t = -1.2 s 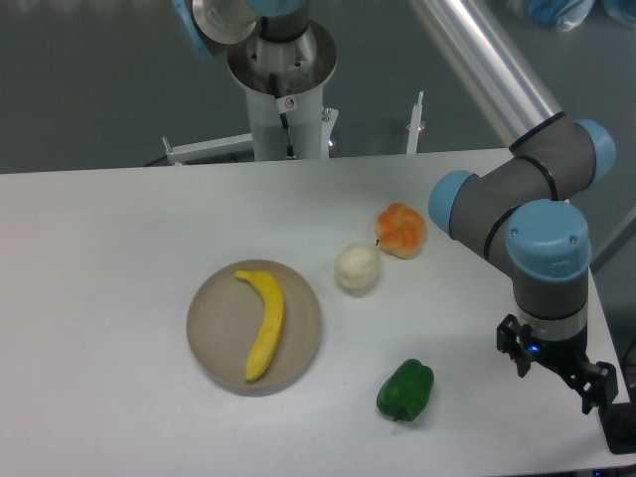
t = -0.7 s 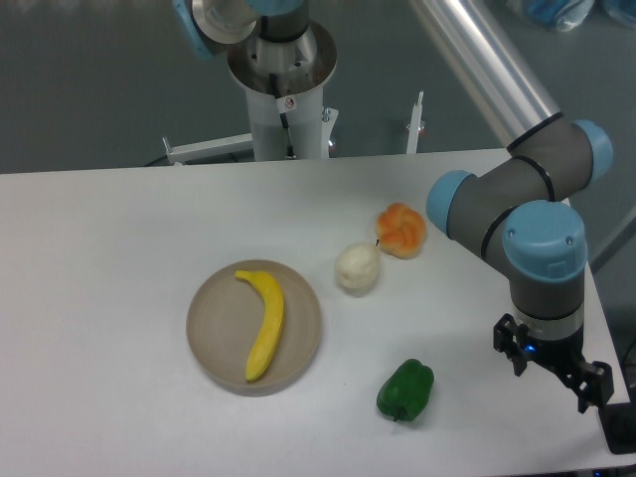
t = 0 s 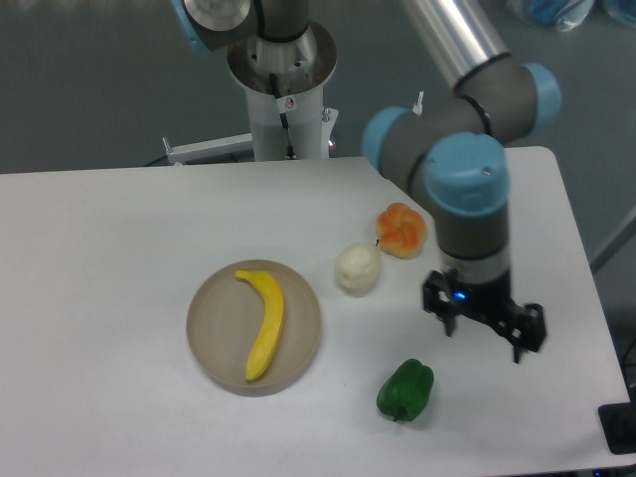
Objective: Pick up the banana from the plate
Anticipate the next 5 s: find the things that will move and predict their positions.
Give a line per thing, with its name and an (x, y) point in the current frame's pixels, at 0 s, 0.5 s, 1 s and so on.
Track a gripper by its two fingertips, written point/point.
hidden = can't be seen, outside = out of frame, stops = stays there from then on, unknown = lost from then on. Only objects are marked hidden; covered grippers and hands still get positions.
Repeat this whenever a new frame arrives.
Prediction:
yellow banana: (266, 322) (266, 322) (266, 322) (266, 322) (266, 322) (266, 322) (265, 321) (265, 322) (286, 328) (343, 325) (415, 314)
gripper: (517, 358)/(455, 333) (406, 313)/(344, 303) (330, 295)/(275, 285) (303, 309)/(253, 298) (301, 313)/(251, 303) (298, 313)/(249, 304) (286, 314)/(262, 310) (281, 316)/(269, 314) (289, 326)/(276, 324) (368, 317)/(354, 314) (441, 310)/(427, 306)

